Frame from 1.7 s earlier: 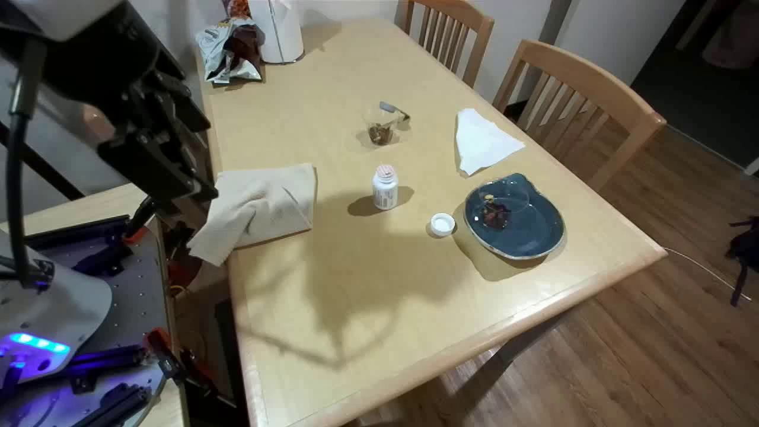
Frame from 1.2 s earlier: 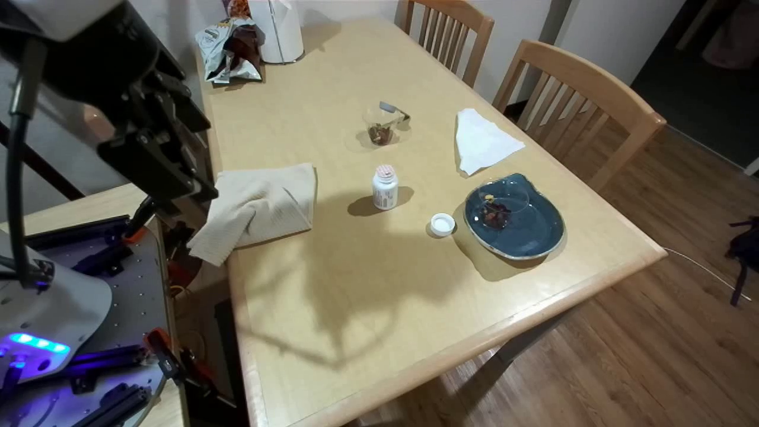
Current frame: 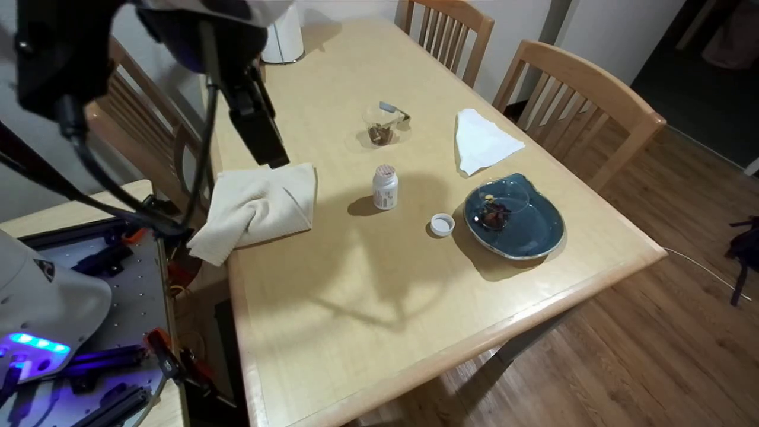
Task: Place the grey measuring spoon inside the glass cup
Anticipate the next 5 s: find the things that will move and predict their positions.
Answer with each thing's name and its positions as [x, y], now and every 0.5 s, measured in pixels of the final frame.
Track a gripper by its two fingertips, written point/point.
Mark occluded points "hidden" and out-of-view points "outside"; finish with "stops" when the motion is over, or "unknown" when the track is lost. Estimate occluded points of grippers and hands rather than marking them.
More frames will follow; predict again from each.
gripper: [279, 163]/[260, 106] [303, 173]/[283, 120] [288, 140]/[262, 103] [328, 118]/[291, 105] [340, 115]/[303, 104] [388, 103]/[346, 99] [403, 97]/[360, 101] [400, 94]/[358, 98] [379, 72]/[342, 66] [375, 84]/[339, 74] [368, 93]/[334, 79]

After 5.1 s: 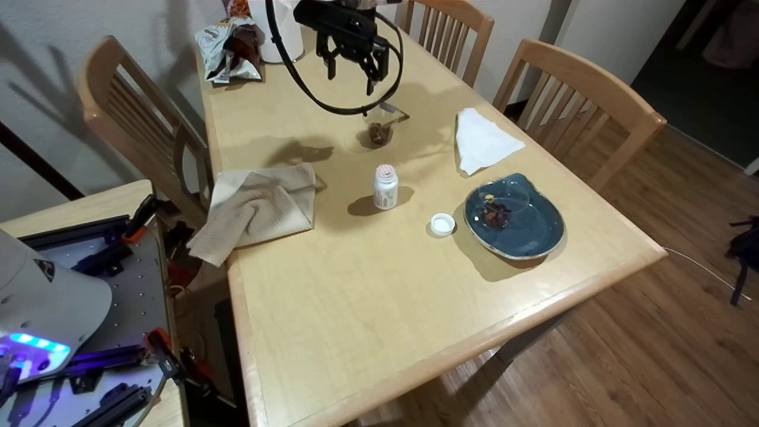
gripper: [368, 94]/[333, 79] [390, 88]/[355, 83] [392, 90]/[359, 85] [392, 88]/[361, 82] [360, 104]/[332, 89] [351, 106]/[324, 89] [350, 106]/[323, 89] [358, 60]/[330, 41] [383, 62]/[358, 39] [390, 100]/[369, 75] [392, 98]/[369, 73]

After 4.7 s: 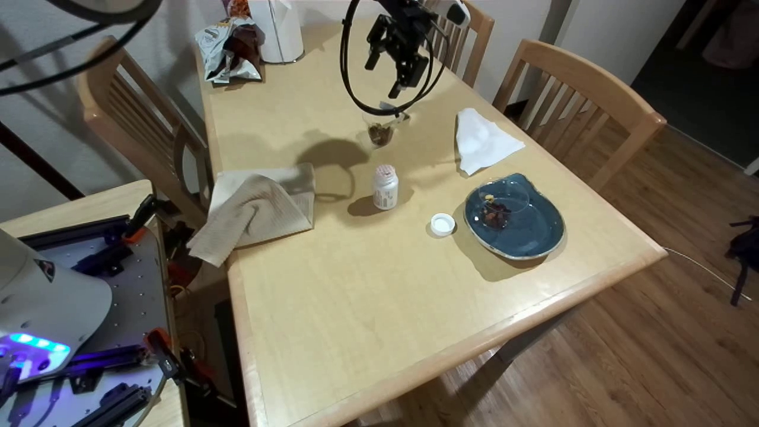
grey measuring spoon: [395, 111] [395, 111] [395, 111] [395, 111] [395, 111] [395, 111] [395, 111] [395, 111] [395, 111] [380, 107] [372, 105]
glass cup: [381, 127] [381, 127] [381, 127] [381, 127] [381, 127] [381, 127] [381, 127] [381, 127] [381, 126] [367, 123] [358, 121]
gripper: [391, 98]/[370, 72] [388, 102]/[363, 76] [375, 110]/[345, 83] [377, 111]/[346, 84] [396, 113]/[361, 94] [399, 112]/[363, 95] [394, 119]/[359, 105] [389, 122]/[355, 109] [418, 116]/[390, 117] [415, 112]/[394, 124] [415, 111]/[394, 123]

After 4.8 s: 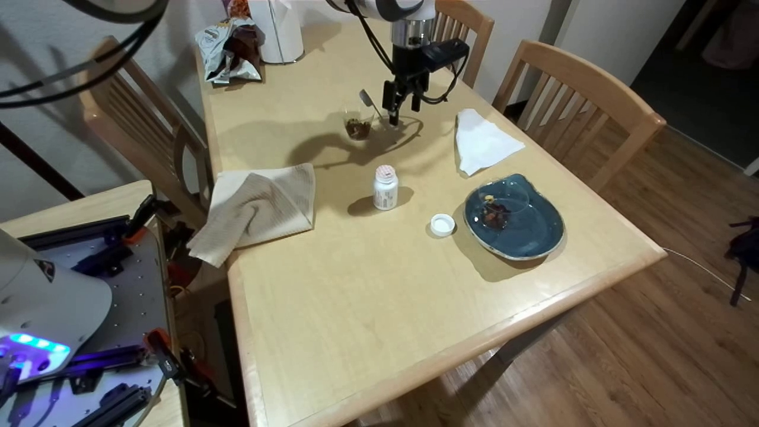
grey measuring spoon: [371, 104] [374, 107] [377, 109] [379, 112] [378, 112] [377, 113] [377, 113] [377, 114] [378, 115] [391, 113] [402, 109]
gripper: [415, 112]/[394, 124] [413, 113]/[393, 125] [407, 112]/[394, 126] [394, 114]/[394, 129] [388, 116]/[392, 130] [400, 110]/[400, 126] [399, 104]/[400, 122] [380, 118]/[381, 131] [379, 129]/[380, 134] [389, 135]/[389, 135] [401, 134]/[401, 135]

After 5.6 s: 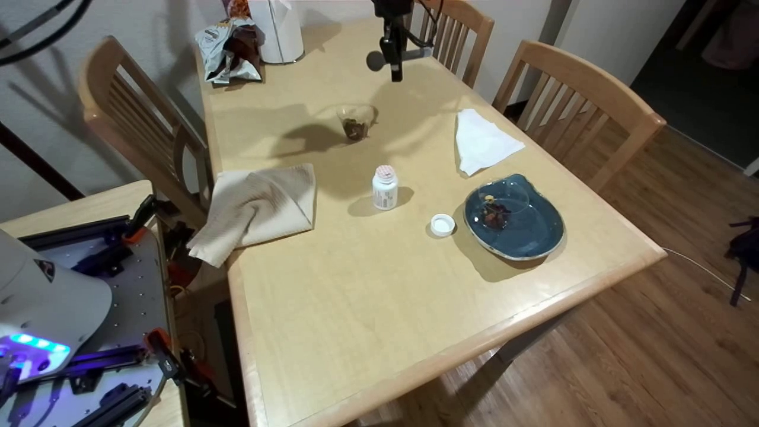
grey measuring spoon: [396, 57] [397, 61] [389, 65] [379, 69] [372, 74] [367, 80] [361, 86] [357, 94] [354, 105] [352, 110] [351, 112]
gripper: [398, 81]/[397, 81] [403, 84]/[402, 84] [399, 91]/[398, 91] [385, 86]/[384, 87] [390, 92]/[389, 92] [380, 102]/[379, 103] [374, 94]/[373, 95] [379, 105]/[377, 106] [387, 110]/[374, 119] [393, 104]/[367, 122] [392, 104]/[364, 123]

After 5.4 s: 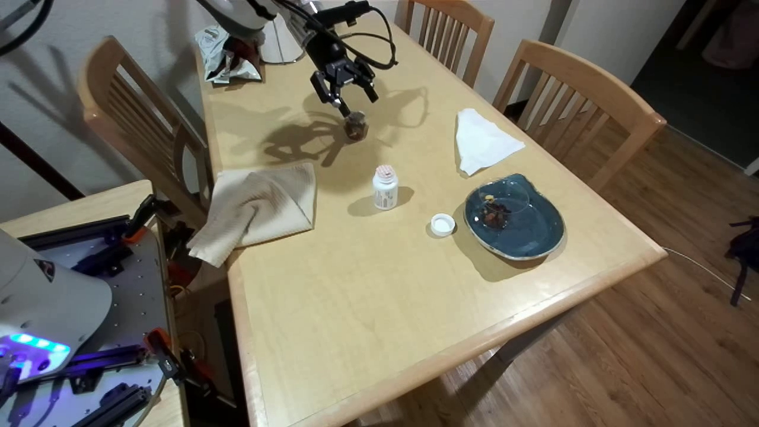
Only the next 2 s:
gripper: [375, 100]/[349, 114] [346, 85]/[322, 91] [335, 89]/[314, 92] [359, 82]/[349, 97] [359, 82]/[353, 99]

